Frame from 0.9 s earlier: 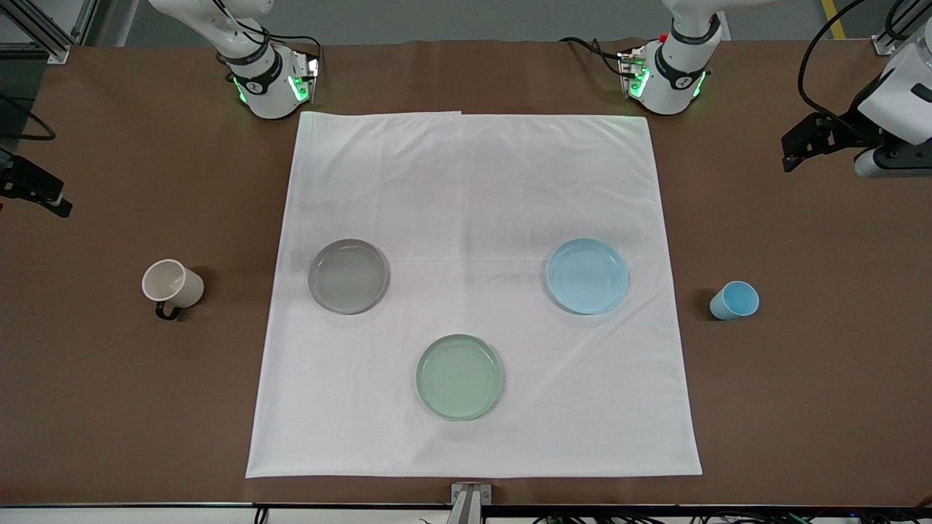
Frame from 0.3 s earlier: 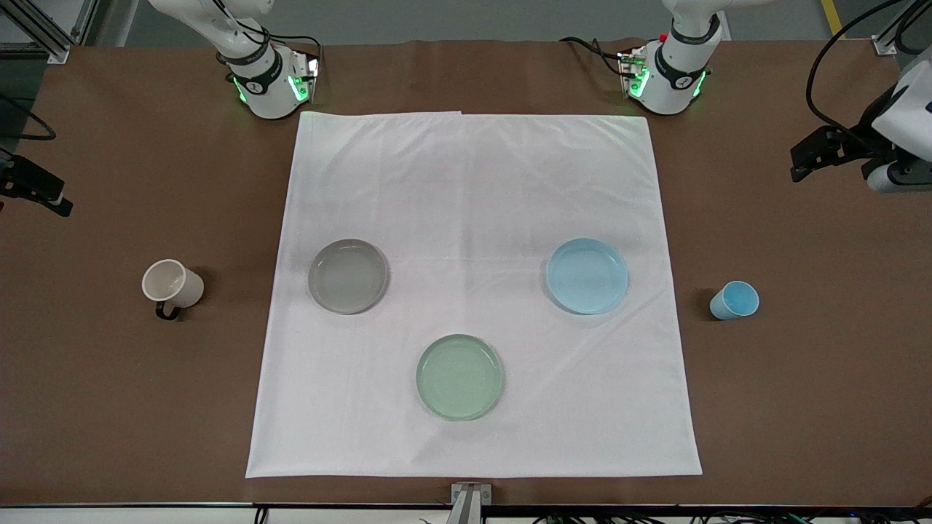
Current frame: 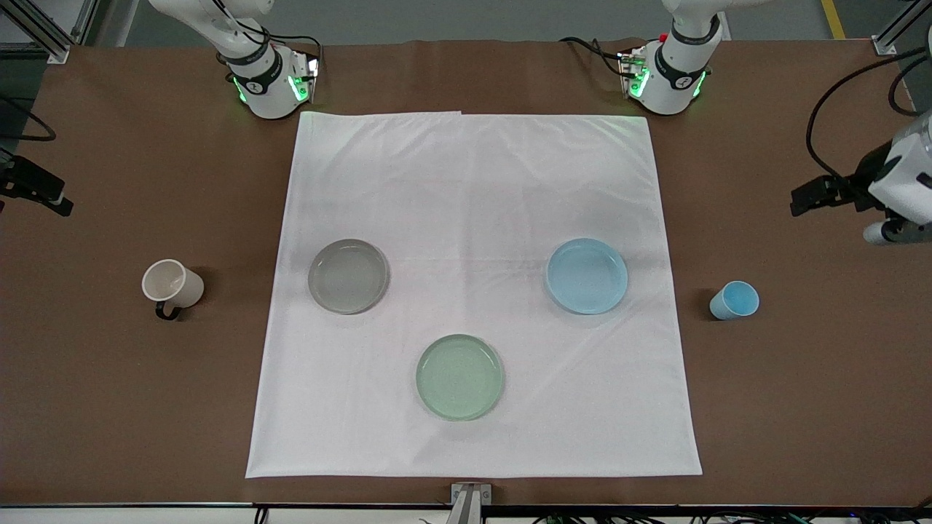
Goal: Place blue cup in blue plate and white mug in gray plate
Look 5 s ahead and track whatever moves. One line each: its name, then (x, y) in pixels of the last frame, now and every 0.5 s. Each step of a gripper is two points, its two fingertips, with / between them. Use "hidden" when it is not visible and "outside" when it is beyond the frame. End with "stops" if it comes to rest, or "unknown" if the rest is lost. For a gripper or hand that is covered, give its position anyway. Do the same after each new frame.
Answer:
blue cup: (734, 301) (734, 301) (734, 301) (734, 301) (722, 299) (674, 287) (627, 276) (608, 276) (604, 281) stops
white mug with black handle: (172, 287) (172, 287) (172, 287) (172, 287) (172, 287) (171, 287) (171, 287) (205, 274) (258, 254) (301, 260) (342, 271)
robot's left gripper: (795, 214)/(853, 210) (758, 271)/(802, 266) (740, 292)/(773, 289) (740, 301)/(755, 299) (745, 300)/(746, 300) (692, 276)/(693, 276) (634, 267)/(636, 267) (618, 278)/(639, 270) (626, 288)/(666, 271) (641, 288)/(683, 272) (740, 281)/(790, 271)
robot's right gripper: (4, 210)/(67, 210) (34, 229)/(92, 230) (92, 298)/(138, 300) (133, 314)/(173, 313) (144, 312)/(174, 310) (154, 310)/(172, 310) (159, 311)/(167, 311) (162, 306)/(170, 306) (239, 285)/(248, 284) (334, 289)/(342, 289) (328, 299)/(336, 300)

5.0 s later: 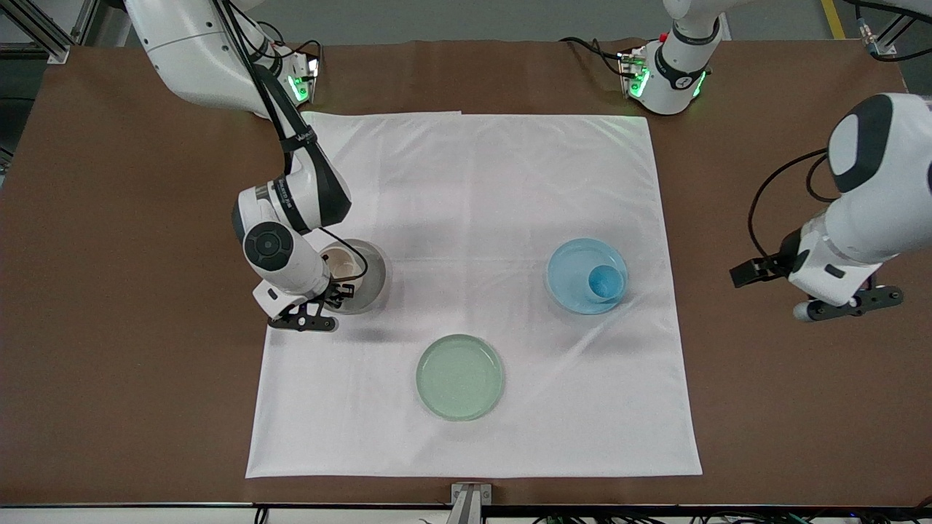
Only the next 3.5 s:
robot's left gripper: (739, 281)/(788, 271) (830, 268)/(890, 265) (836, 237)/(902, 234) (807, 183)/(875, 182) (793, 152)/(858, 151) (791, 152)/(855, 151) stops
robot's right gripper: (328, 299)/(336, 300) (329, 299)/(341, 300) (265, 268)/(309, 273) (119, 207)/(169, 208) (78, 210)/(131, 209) (18, 211)/(80, 211) (10, 216)/(73, 216) (10, 215)/(73, 215)

